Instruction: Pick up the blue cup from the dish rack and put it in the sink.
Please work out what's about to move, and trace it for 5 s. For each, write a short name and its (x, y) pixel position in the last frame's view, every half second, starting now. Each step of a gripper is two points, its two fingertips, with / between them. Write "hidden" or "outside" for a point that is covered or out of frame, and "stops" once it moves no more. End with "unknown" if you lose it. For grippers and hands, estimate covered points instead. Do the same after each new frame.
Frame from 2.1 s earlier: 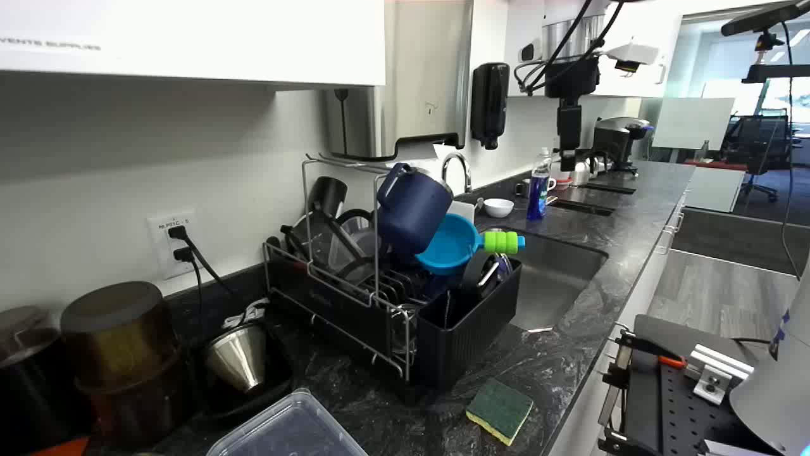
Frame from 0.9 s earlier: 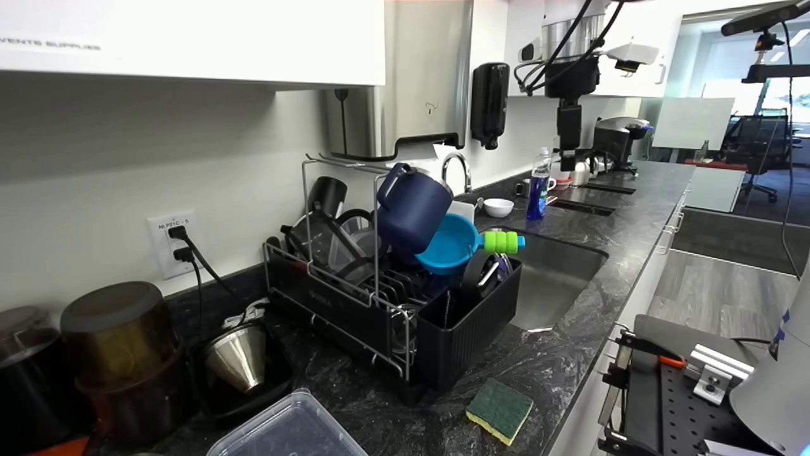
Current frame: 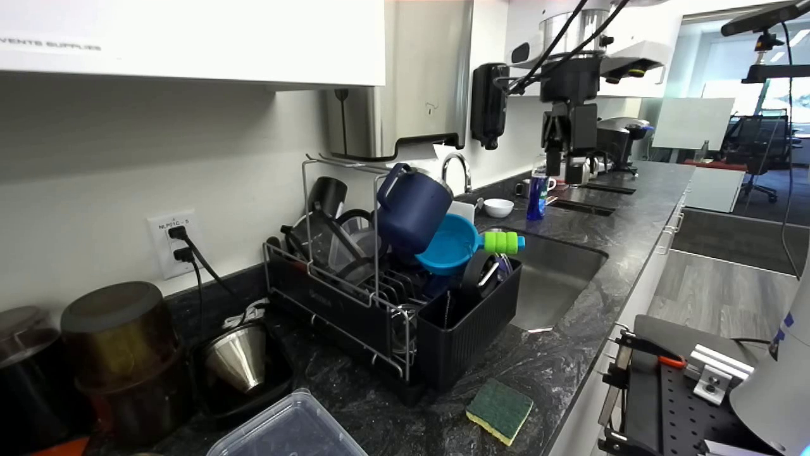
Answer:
gripper: (551, 174)/(570, 182) (536, 199)/(564, 199) (492, 205)/(519, 206) (465, 183)/(493, 183) (465, 184)/(500, 178) (465, 183)/(500, 176) (452, 172)/(490, 161) (451, 181)/(496, 173) (441, 175)/(490, 173) (440, 179)/(490, 182) (432, 186)/(480, 194)

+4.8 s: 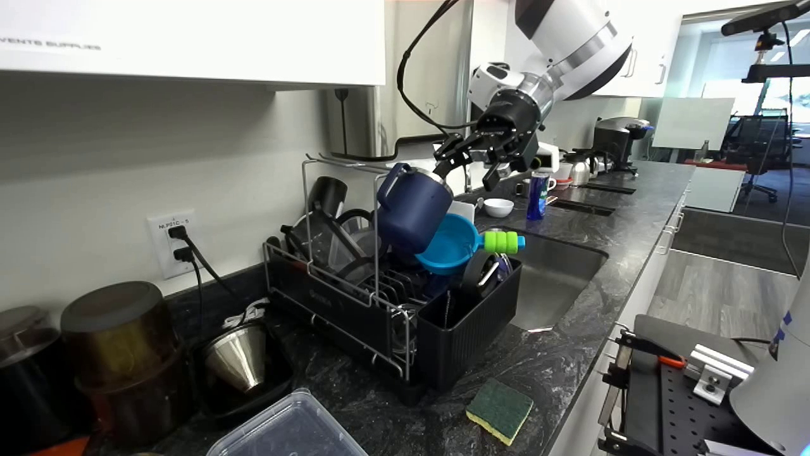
dark blue mug: (413, 209) (413, 209) (413, 209) (413, 209) (413, 209) (411, 207) (417, 187) (425, 164) (439, 144) (491, 133) (507, 130)
gripper: (436, 183)/(485, 190) (428, 192)/(477, 202) (425, 201)/(474, 212) (419, 202)/(467, 215) (420, 207)/(452, 217) (431, 212)/(437, 214) (432, 212)/(436, 213) (434, 177)/(438, 178) (468, 148)/(473, 149) (526, 137)/(531, 138) (538, 128)/(542, 128)

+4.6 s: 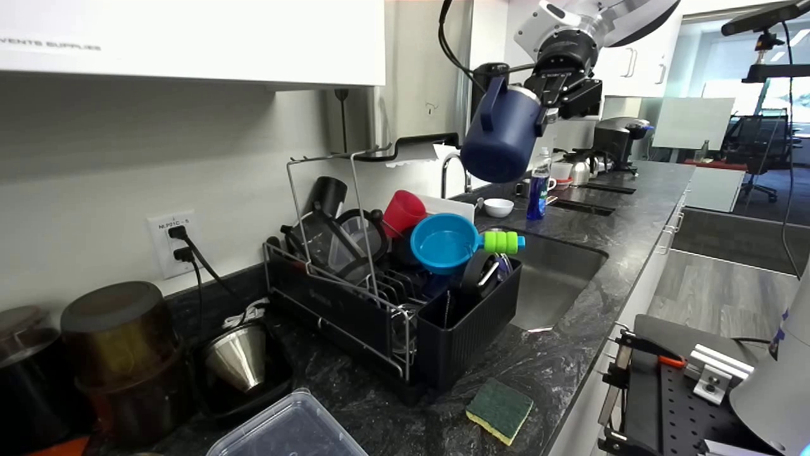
dark blue mug: (501, 130) (508, 130) (515, 129) (525, 135) (527, 141) (535, 155) (544, 174) (553, 189) (556, 191) (557, 196) (558, 213)
gripper: (531, 133)/(536, 134) (536, 128)/(540, 129) (528, 129)/(531, 130) (540, 138)/(542, 139) (537, 145)/(538, 146) (541, 158)/(542, 159) (548, 176)/(548, 177) (557, 191)/(558, 192) (559, 193)/(560, 194) (560, 194)/(560, 195) (560, 217)/(560, 218)

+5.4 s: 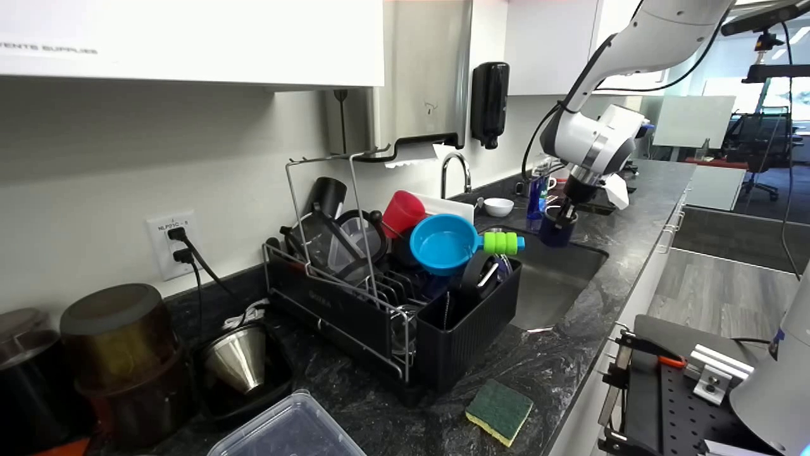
dark blue mug: (556, 227) (559, 250) (560, 262) (552, 269) (542, 269) (541, 269) (543, 274) stops
gripper: (555, 232)/(555, 233) (559, 256)/(559, 257) (559, 268)/(559, 269) (553, 276)/(553, 277) (543, 275)/(543, 277) (542, 272)/(542, 273) (545, 278)/(546, 279) (545, 280)/(546, 282) (537, 268)/(542, 278) (531, 236)/(537, 252) (545, 205)/(547, 222)

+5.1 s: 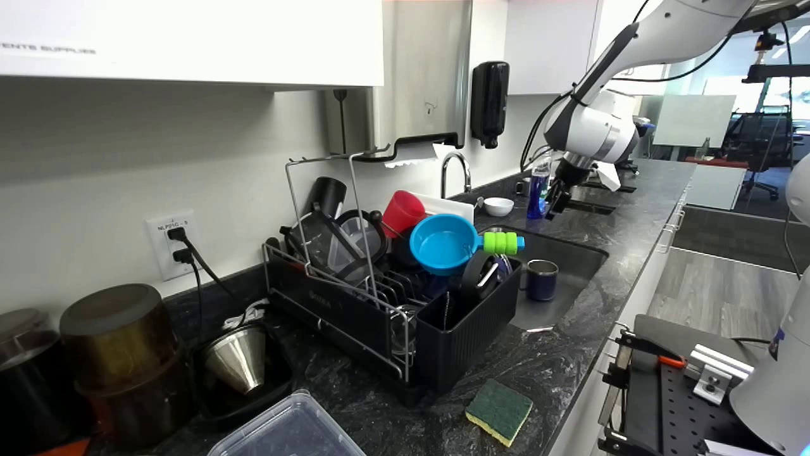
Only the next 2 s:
gripper: (548, 202)/(549, 219) (574, 194)/(565, 212) (605, 212)/(594, 230) (585, 214)/(571, 232) (577, 210)/(562, 228)

